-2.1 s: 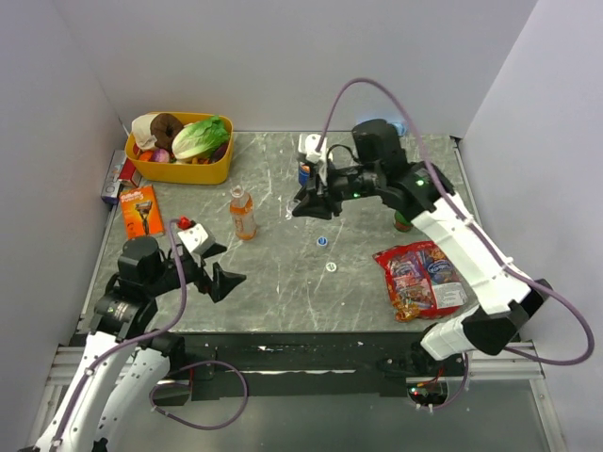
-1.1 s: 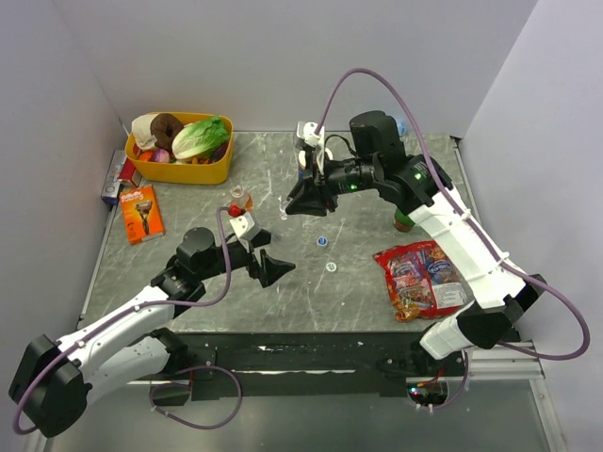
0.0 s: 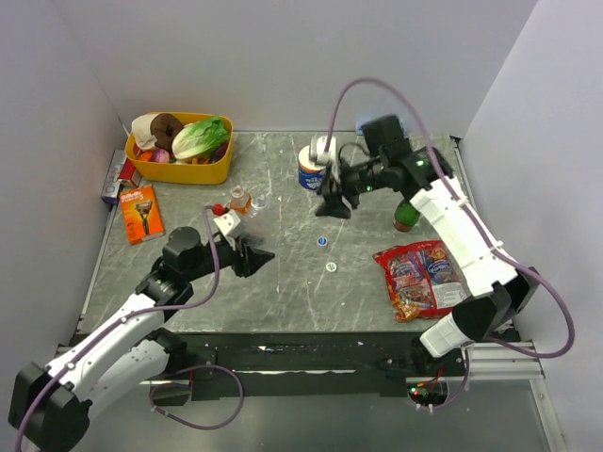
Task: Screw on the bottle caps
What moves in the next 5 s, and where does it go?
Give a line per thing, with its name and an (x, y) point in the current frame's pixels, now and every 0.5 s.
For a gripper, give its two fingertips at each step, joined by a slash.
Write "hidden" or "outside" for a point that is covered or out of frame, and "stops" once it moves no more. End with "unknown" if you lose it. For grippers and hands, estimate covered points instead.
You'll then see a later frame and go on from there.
clear plastic bottle: (253, 225) (223, 206) (217, 203) (223, 208) (240, 225) (270, 261) (275, 269) (274, 271) (274, 273) (271, 273) (269, 263)
robot's left gripper: (265, 243)/(274, 254) (231, 219)/(243, 229) (224, 218)/(235, 227) (226, 218)/(237, 227) (251, 249)/(258, 262) (282, 276)/(284, 291) (285, 275)/(288, 291) (285, 276)/(288, 292) (284, 275)/(287, 291) (279, 274)/(284, 289) (274, 262)/(282, 276)
robot's right gripper: (315, 215)/(316, 196) (325, 250)/(320, 236) (326, 250)/(319, 237) (323, 247)/(319, 239) (322, 240)/(318, 231) (303, 240)/(299, 228) (299, 258)/(293, 247) (296, 262)/(288, 251) (292, 262)/(284, 252) (287, 261)/(280, 251) (278, 247)/(277, 237)

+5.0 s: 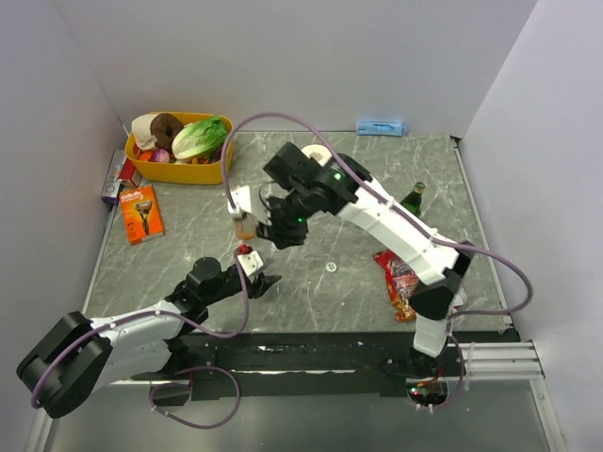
clear plastic bottle: (269, 263) (267, 259) (275, 257) (277, 266) (281, 270) (281, 272) (281, 273) (280, 272) (276, 265) (273, 251) (276, 244)
blue and white bottle cap: hidden hidden (290, 237) (292, 250) hidden hidden hidden hidden hidden (286, 230) (290, 221)
robot's left gripper: (274, 262)/(282, 276) (268, 261)/(277, 273) (277, 261)/(285, 274) (283, 272)/(287, 287) (286, 275)/(289, 290) (287, 275)/(290, 290) (287, 275)/(290, 290) (287, 275)/(290, 290) (283, 270)/(288, 284) (268, 255)/(278, 267) (272, 248)/(282, 259)
robot's right gripper: (278, 247)/(277, 236) (276, 242)/(282, 231) (278, 218)/(292, 195) (325, 266)/(314, 231) (311, 272)/(295, 248) (304, 271)/(292, 253) (302, 266)/(294, 255) (302, 267)/(294, 255) (297, 257)/(293, 247) (283, 234)/(288, 227) (273, 215)/(287, 202)

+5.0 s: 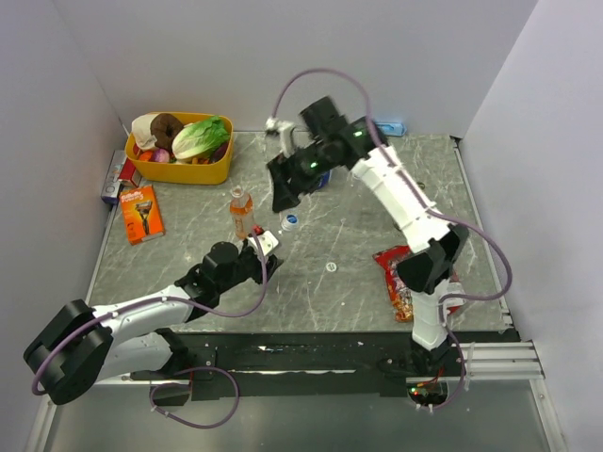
clear plastic bottle: (276, 244) (283, 261) (287, 270) (287, 270) (286, 264) (283, 255) (285, 258) (286, 259) (283, 252) (281, 233) (291, 236)
blue and white bottle cap: (290, 220) (300, 248) hidden hidden hidden (305, 236) (308, 248) (308, 256) hidden (306, 225) (318, 231)
robot's left gripper: (273, 249)/(283, 260) (288, 270)/(290, 286) (289, 272)/(290, 288) (288, 272)/(290, 288) (269, 243)/(279, 256) (272, 245)/(281, 258) (279, 264)/(281, 279) (281, 264)/(282, 280) (278, 253)/(282, 269) (253, 220)/(259, 234) (271, 232)/(276, 248)
robot's right gripper: (275, 210)/(289, 197) (327, 270)/(315, 239) (317, 270)/(304, 249) (312, 268)/(304, 257) (294, 228)/(295, 223) (298, 215)/(310, 197) (328, 262)/(319, 237) (314, 266)/(306, 250) (307, 250)/(304, 239) (302, 226)/(306, 228) (313, 190)/(319, 189)

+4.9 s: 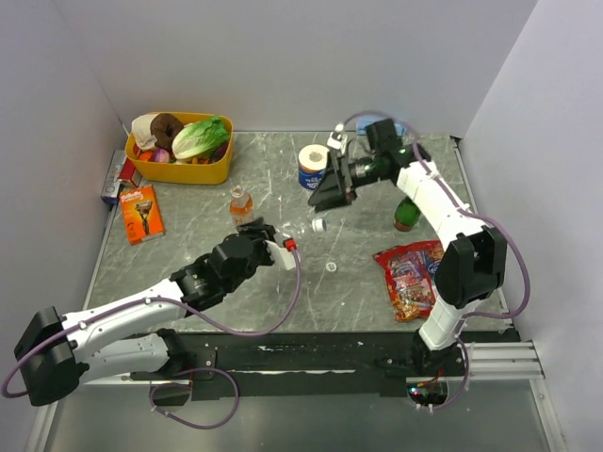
clear plastic bottle: (292, 231) (288, 257) (287, 261) (285, 258) (286, 229) (304, 192) (313, 190) (314, 187) stops
blue and white bottle cap: (318, 225) (316, 252) (316, 257) (314, 252) hidden hidden hidden hidden hidden (316, 174) (316, 174)
robot's left gripper: (263, 219)/(269, 234) (272, 264)/(274, 280) (277, 265)/(278, 282) (277, 261)/(279, 277) (272, 237)/(282, 249) (274, 237)/(292, 265) (245, 239)/(263, 267) (226, 236)/(247, 259) (226, 238)/(247, 261) (222, 236)/(244, 259) (205, 235)/(231, 256)
robot's right gripper: (308, 203)/(315, 209) (335, 256)/(330, 227) (322, 267)/(313, 247) (314, 258)/(310, 246) (298, 214)/(302, 210) (298, 186)/(303, 180) (309, 188)/(314, 179) (308, 189)/(312, 181) (306, 187)/(313, 174) (308, 188)/(319, 173) (268, 182)/(281, 159)

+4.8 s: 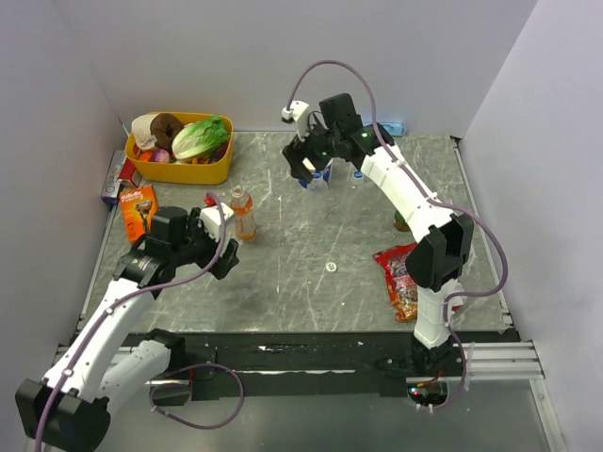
orange drink bottle: (243, 215) (243, 215) (243, 215) (246, 217) (250, 225) (255, 223) (257, 224) (243, 218) (229, 211) stops
robot's left gripper: (214, 238)/(238, 260) (189, 240)/(217, 260) (183, 247)/(211, 268) (209, 240)/(231, 265) (237, 230)/(252, 255) (260, 234)/(267, 259) (264, 233)/(270, 250) (252, 238)/(262, 256) (221, 228)/(238, 241) stops
robot's right gripper: (291, 175)/(306, 154) (232, 200)/(242, 176) (231, 202)/(236, 191) (240, 197)/(241, 189) (248, 201)/(248, 192) (246, 198)/(245, 190) (246, 194)/(246, 186) (289, 188)/(291, 169) (337, 276)/(330, 262) (335, 273)/(327, 260) (333, 272)/(327, 260)

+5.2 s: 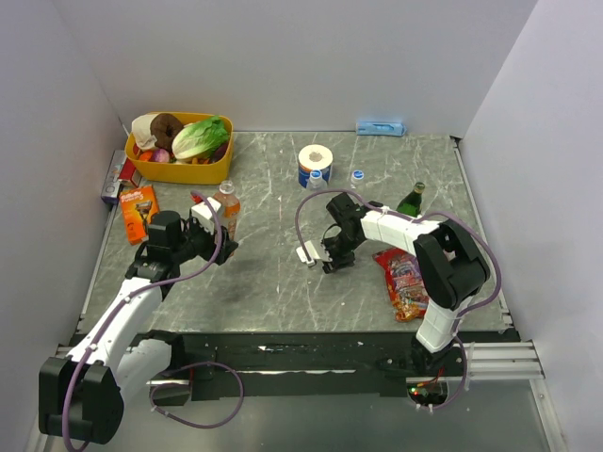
orange drink bottle: (228, 210) (228, 210) (228, 209) (251, 228) (286, 257) (289, 274) (290, 280) (289, 280) (288, 276) (288, 270) (287, 266)
white bottle cap: hidden hidden hidden hidden (323, 239) (315, 264) (301, 274) hidden hidden (300, 256) (300, 252)
robot's left gripper: (221, 232)/(237, 244) (221, 232)/(237, 244) (221, 231)/(238, 243) (230, 233)/(245, 247) (283, 258)/(287, 280) (289, 267)/(292, 290) (290, 272)/(291, 295) (286, 273)/(289, 296) (280, 272)/(286, 294) (280, 270)/(287, 290) (277, 265)/(286, 285)
robot's right gripper: (333, 271)/(327, 260) (332, 271)/(326, 260) (332, 272)/(326, 262) (329, 265)/(325, 257) (325, 245)/(322, 233) (317, 268)/(312, 257) (304, 276)/(298, 265) (306, 273)/(300, 262) (306, 268)/(303, 257) (301, 259)/(300, 248) (303, 251)/(305, 242)

